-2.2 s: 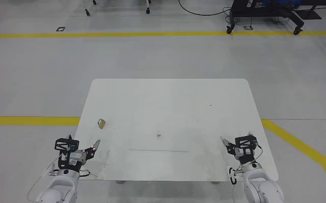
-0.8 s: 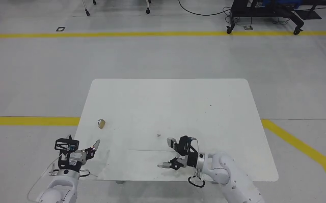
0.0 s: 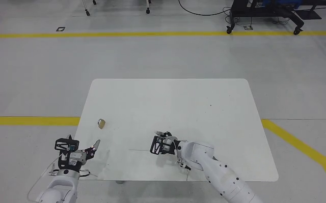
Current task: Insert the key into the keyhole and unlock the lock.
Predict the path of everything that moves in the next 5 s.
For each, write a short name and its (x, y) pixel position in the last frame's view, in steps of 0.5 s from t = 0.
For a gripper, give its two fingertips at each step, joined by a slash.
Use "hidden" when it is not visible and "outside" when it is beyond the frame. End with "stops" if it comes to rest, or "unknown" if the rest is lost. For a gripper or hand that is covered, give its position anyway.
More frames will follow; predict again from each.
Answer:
small silver key: (159, 136) hidden hidden hidden hidden (165, 116) (161, 116) (154, 116) (147, 117) (139, 124) (132, 130)
robot's left gripper: (68, 138)/(101, 142) (68, 138)/(101, 142) (68, 138)/(101, 142) (68, 138)/(101, 142) (68, 138)/(101, 142) (68, 138)/(101, 142) (76, 141)/(106, 146) (97, 142)/(113, 143) (118, 133)/(104, 130) (126, 134)/(120, 133) (128, 132)/(125, 133)
robot's right gripper: (150, 151)/(156, 132) (156, 143)/(159, 129) (155, 141)/(157, 132) (155, 136)/(155, 135) (157, 124)/(157, 123) (164, 117)/(164, 117) (160, 117)/(160, 117) (162, 113)/(162, 113) (145, 117)/(145, 116) (136, 124)/(137, 124) (130, 130)/(130, 130)

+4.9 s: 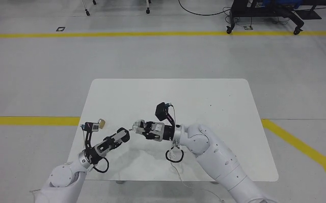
small silver key: (132, 129) (131, 132) (132, 133) (132, 133) (132, 134) (133, 134) (134, 135) (134, 135) (139, 131) (146, 124) (153, 116)
robot's left gripper: (128, 133)/(125, 133) (130, 132)/(128, 132) (131, 132)/(131, 132) (130, 133)/(130, 133) (129, 133)/(129, 133) (129, 134)/(129, 134) (130, 134)/(130, 134) (130, 135)/(130, 135) (131, 134)/(131, 136) (122, 130)/(121, 133) (61, 127)/(81, 135)
robot's right gripper: (131, 129)/(131, 129) (130, 132)/(130, 132) (130, 133)/(130, 133) (131, 134)/(133, 129) (134, 137)/(135, 133) (136, 134)/(138, 130) (134, 137)/(136, 133) (133, 137)/(133, 137) (135, 136)/(135, 135) (141, 128)/(141, 128) (154, 117)/(154, 117)

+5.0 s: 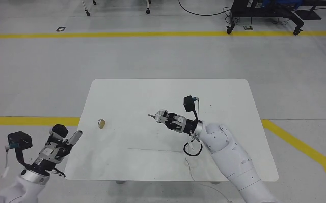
small silver key: (153, 116) (153, 116) (153, 116) (153, 116) (153, 116) (153, 116) (155, 114) (160, 109) (164, 103) (162, 105) (159, 107)
brass padlock: (101, 123) (101, 123) (101, 123) (101, 123) (100, 123) (105, 123) (119, 123) (131, 118) (143, 114) (151, 113) (155, 113)
robot's left gripper: (61, 127)/(81, 135) (64, 129)/(97, 129) (80, 125)/(102, 126) (88, 122)/(106, 123) (93, 122)/(99, 122) (100, 118)/(100, 118) (113, 125)/(113, 125) (131, 112)/(131, 112) (138, 112)/(138, 112) (158, 108)/(158, 108) (156, 105)/(156, 105)
robot's right gripper: (154, 117)/(154, 117) (154, 117)/(154, 117) (154, 117)/(154, 117) (154, 117)/(154, 117) (154, 117)/(154, 117) (154, 117)/(154, 117) (154, 117)/(154, 117) (164, 104)/(164, 104) (168, 103)/(168, 102) (165, 101)/(165, 101) (159, 107)/(159, 107)

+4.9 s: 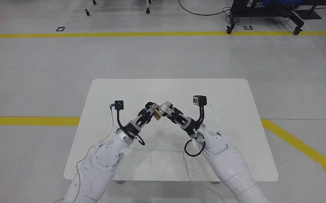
small silver key: (160, 107) (154, 107) (160, 99) (158, 99) (164, 99) (163, 104) (157, 112) (157, 112) (157, 112) (158, 111) (159, 110)
brass padlock: (156, 114) (149, 112) (144, 112) (144, 107) (149, 103) (149, 103) stops
robot's left gripper: (157, 105)/(157, 105) (153, 105)/(153, 104) (149, 106)/(149, 106) (148, 101)/(147, 101) (153, 94)/(153, 94) stops
robot's right gripper: (161, 106)/(160, 106) (156, 107)/(156, 107) (163, 100)/(163, 100) (161, 95)/(161, 96) (168, 100)/(167, 100) (164, 104)/(164, 104) (160, 113)/(159, 114) stops

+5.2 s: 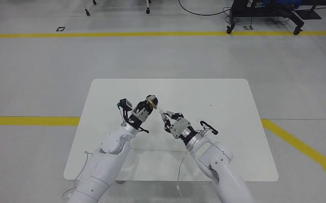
brass padlock: (152, 103) (158, 105) (159, 105) (159, 105) (160, 105) (161, 105) (161, 106) (159, 105) (157, 103) stops
robot's left gripper: (155, 96)/(155, 96) (162, 98)/(162, 98) (163, 97)/(163, 97) (163, 97)/(163, 97) (164, 98)/(164, 98) (164, 98)/(164, 98) (165, 99)/(165, 99) (162, 97)/(162, 97) (157, 95)/(157, 95) (155, 96)/(155, 96) (158, 98)/(158, 98)
robot's right gripper: (161, 110)/(161, 110) (164, 113)/(164, 113) (167, 112)/(167, 112) (167, 112)/(167, 113) (167, 112)/(167, 112) (167, 112)/(167, 113) (166, 112)/(166, 113) (174, 108)/(161, 118) (193, 98)/(167, 115) (184, 97)/(165, 118) (157, 108)/(162, 115)

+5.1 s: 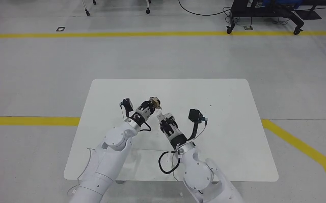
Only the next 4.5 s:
brass padlock: (155, 103) (156, 104) (158, 106) (162, 107) (163, 107) (163, 107) (161, 105) (159, 103) (157, 100) (159, 103)
robot's left gripper: (157, 98)/(157, 98) (158, 98)/(158, 98) (161, 102)/(161, 102) (169, 106)/(169, 106) (169, 106)/(169, 106) (170, 107)/(170, 107) (170, 107)/(170, 107) (164, 99)/(164, 99) (158, 94)/(157, 94) (158, 96)/(158, 96)
robot's right gripper: (155, 111)/(163, 116) (161, 115)/(161, 115) (162, 109)/(162, 109) (159, 108)/(159, 109) (163, 106)/(163, 106) (162, 108)/(162, 108) (162, 109)/(162, 109) (172, 107)/(171, 107) (175, 107)/(175, 115) (162, 109)/(174, 118)

